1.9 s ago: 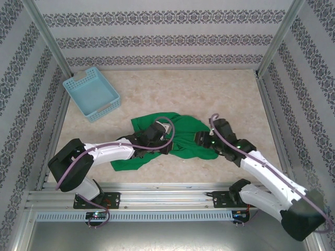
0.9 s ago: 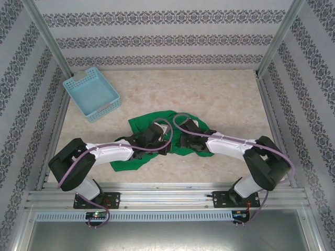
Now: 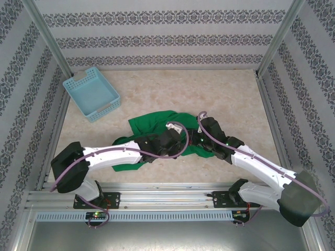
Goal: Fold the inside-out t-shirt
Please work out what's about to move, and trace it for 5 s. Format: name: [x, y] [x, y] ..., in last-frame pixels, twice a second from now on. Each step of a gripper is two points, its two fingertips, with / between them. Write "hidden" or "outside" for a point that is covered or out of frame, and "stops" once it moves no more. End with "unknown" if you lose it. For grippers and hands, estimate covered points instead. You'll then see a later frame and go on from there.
robot's left gripper: [173, 143]/[180, 146] [171, 141]/[174, 142] [168, 143]/[169, 143] [175, 143]/[183, 146] [169, 145]/[174, 147] [170, 146]/[170, 146] [172, 145]/[172, 145] [171, 148]/[171, 148] [169, 153]/[169, 153] [168, 153]/[168, 153] [169, 156]/[169, 156]
robot's right gripper: [188, 134]/[188, 134] [190, 133]/[191, 133] [195, 134]/[195, 134] [194, 133]/[194, 133] [194, 133]/[194, 133] [195, 134]/[196, 134] [193, 130]/[201, 132] [182, 144]/[188, 145] [180, 148]/[183, 149] [189, 148]/[191, 148] [185, 147]/[190, 147]

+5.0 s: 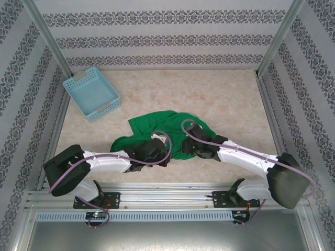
green t-shirt: [163, 139] [163, 139] [164, 138] [165, 138] [167, 139] [169, 140] [172, 138] [185, 124] [196, 105] [185, 127] [178, 141]
robot's left gripper: [169, 156]/[169, 156] [169, 156]/[169, 156] [178, 107]/[178, 107] [162, 141]/[171, 143] [118, 146]/[132, 143] [118, 162]/[130, 158] [124, 169]/[128, 167] [130, 103]/[130, 103] [106, 83]/[106, 83] [112, 100]/[112, 100] [114, 131]/[114, 131]
robot's right gripper: [185, 147]/[191, 147] [187, 147]/[188, 147] [207, 114]/[207, 114] [223, 150]/[223, 150] [228, 151]/[228, 151] [226, 146]/[226, 146] [227, 142]/[227, 142] [244, 106]/[244, 106] [277, 84]/[278, 84] [246, 104]/[246, 105] [223, 148]/[228, 152]

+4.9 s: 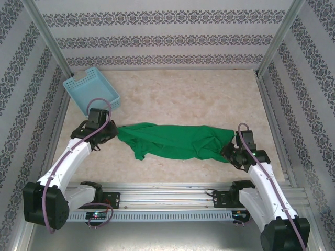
green t-shirt: [178, 141] [178, 141] [178, 141] [178, 141] [178, 140] [178, 134] [178, 129] [182, 127] [187, 126] [192, 125] [188, 93]
robot's left gripper: [113, 130]/[114, 130] [114, 129]/[114, 129] [114, 129]/[114, 129] [113, 128]/[113, 128] [111, 118]/[111, 118] [112, 110]/[112, 110] [119, 108]/[119, 108] [104, 49]/[104, 49] [92, 54]/[92, 54] [127, 83]/[127, 83] [103, 16]/[104, 16]
robot's right gripper: [223, 152]/[227, 155] [214, 144]/[221, 146] [214, 147]/[220, 148] [215, 150]/[219, 151] [231, 130]/[231, 130] [262, 114]/[262, 114] [246, 111]/[246, 111] [290, 52]/[290, 52] outside [263, 73]/[263, 73] [291, 13]/[291, 13]

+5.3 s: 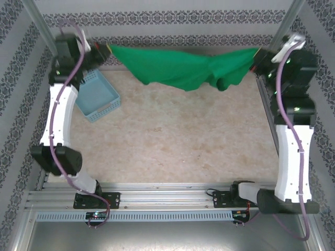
green t-shirt: [183, 66] [184, 109] [186, 123] [186, 124] [186, 124] [191, 130] [197, 136] [197, 136] [197, 136] [195, 136] [193, 136]
robot's left gripper: [109, 49]/[109, 49] [129, 136]/[129, 136] [125, 155]/[129, 152] [134, 133]/[144, 129] [150, 131]/[161, 129] [157, 140]/[168, 139] [149, 106]/[161, 105] [139, 104]/[149, 105] [140, 110]/[144, 110] [138, 110]/[138, 110] [137, 106]/[137, 105]
robot's right gripper: [261, 49]/[262, 49] [233, 134]/[233, 135] [244, 154]/[246, 158] [228, 131]/[237, 139] [200, 113]/[211, 118] [214, 126]/[223, 135] [218, 116]/[228, 124] [202, 99]/[213, 104] [202, 101]/[213, 105] [212, 109]/[220, 114] [217, 115]/[225, 120]

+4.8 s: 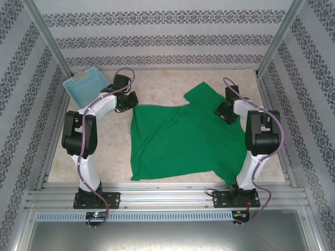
green t-shirt: [193, 136] [193, 136] [193, 136] [193, 140] [195, 144] [195, 146] [195, 146] [195, 146] [193, 144] stops
robot's left gripper: [135, 104]/[135, 104] [138, 108]/[138, 107] [139, 110]/[139, 110] [140, 110]/[140, 110] [141, 128]/[143, 128] [136, 130]/[143, 128] [141, 135]/[148, 135] [143, 136]/[143, 136] [133, 110]/[133, 110] [136, 107]/[136, 107] [137, 110]/[137, 110]
robot's right gripper: [218, 114]/[225, 120] [208, 91]/[217, 95] [210, 90]/[220, 93] [224, 107]/[225, 107] [236, 124]/[236, 124] [235, 126]/[235, 127] [235, 126]/[235, 126] [235, 126]/[236, 126] [236, 121]/[236, 121] [235, 117]/[238, 119] [232, 102]/[240, 107]

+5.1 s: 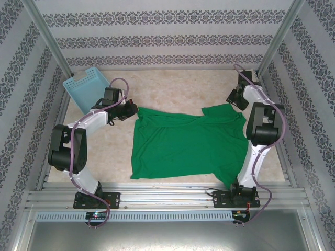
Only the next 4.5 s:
green t-shirt: [193, 143] [193, 143] [193, 140] [194, 127] [194, 131] [194, 131] [194, 131] [194, 130] [180, 130] [174, 123]
robot's left gripper: [137, 110]/[137, 110] [137, 111]/[138, 111] [137, 107]/[137, 107] [131, 97]/[131, 97] [133, 101]/[136, 99] [139, 97]/[145, 95] [142, 96]/[145, 95] [141, 92]/[141, 92] [122, 87]/[122, 87] [91, 90]/[91, 90]
robot's right gripper: [231, 102]/[239, 107] [226, 105]/[232, 108] [231, 99]/[232, 99] [244, 72]/[244, 72] [237, 84]/[237, 84] [237, 83]/[237, 83] [237, 83]/[237, 83] [240, 81]/[241, 81] [242, 89]/[243, 89] [269, 90]/[269, 90]

